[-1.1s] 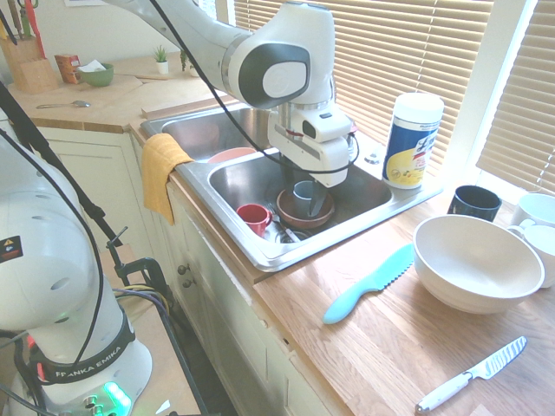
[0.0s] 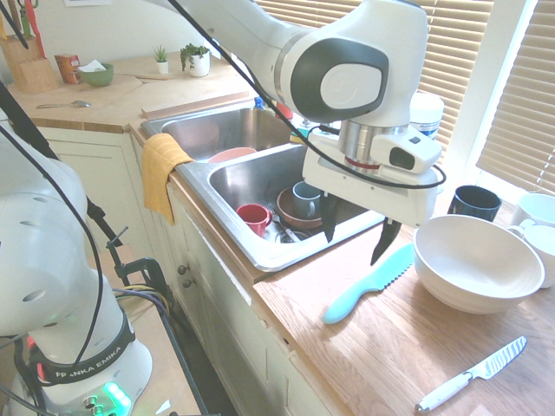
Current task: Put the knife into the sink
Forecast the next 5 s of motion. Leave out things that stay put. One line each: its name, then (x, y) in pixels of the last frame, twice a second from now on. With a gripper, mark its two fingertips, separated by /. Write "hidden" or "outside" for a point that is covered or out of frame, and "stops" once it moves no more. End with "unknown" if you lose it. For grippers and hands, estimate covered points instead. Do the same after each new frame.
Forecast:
light blue plastic knife: (370, 283) (370, 283) (370, 283) (370, 283) (363, 280) (363, 278) (369, 258) (369, 216) (342, 173) (317, 177) (300, 205)
gripper: (377, 263)/(333, 243) (386, 291)/(343, 270) (386, 297)/(345, 275) (383, 296)/(344, 273) (375, 291)/(349, 275) (366, 284)/(358, 279) (369, 273)/(361, 268) (370, 222)/(361, 218) (345, 178)/(337, 175) (308, 180)/(303, 177) (287, 209)/(283, 206)

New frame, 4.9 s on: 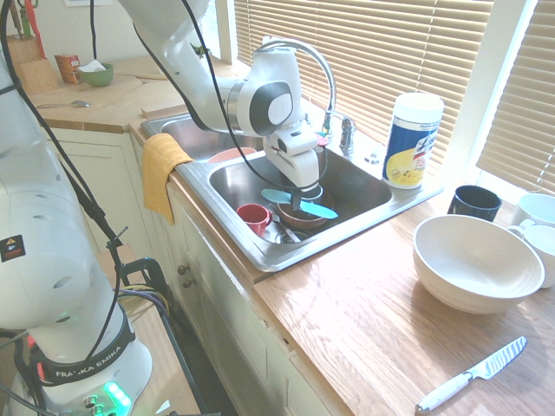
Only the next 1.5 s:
light blue plastic knife: (299, 204) (303, 217) (303, 231) (303, 242)
gripper: (288, 206)/(285, 202) (293, 220)/(290, 216) (296, 239)/(293, 236) (297, 247)/(293, 243)

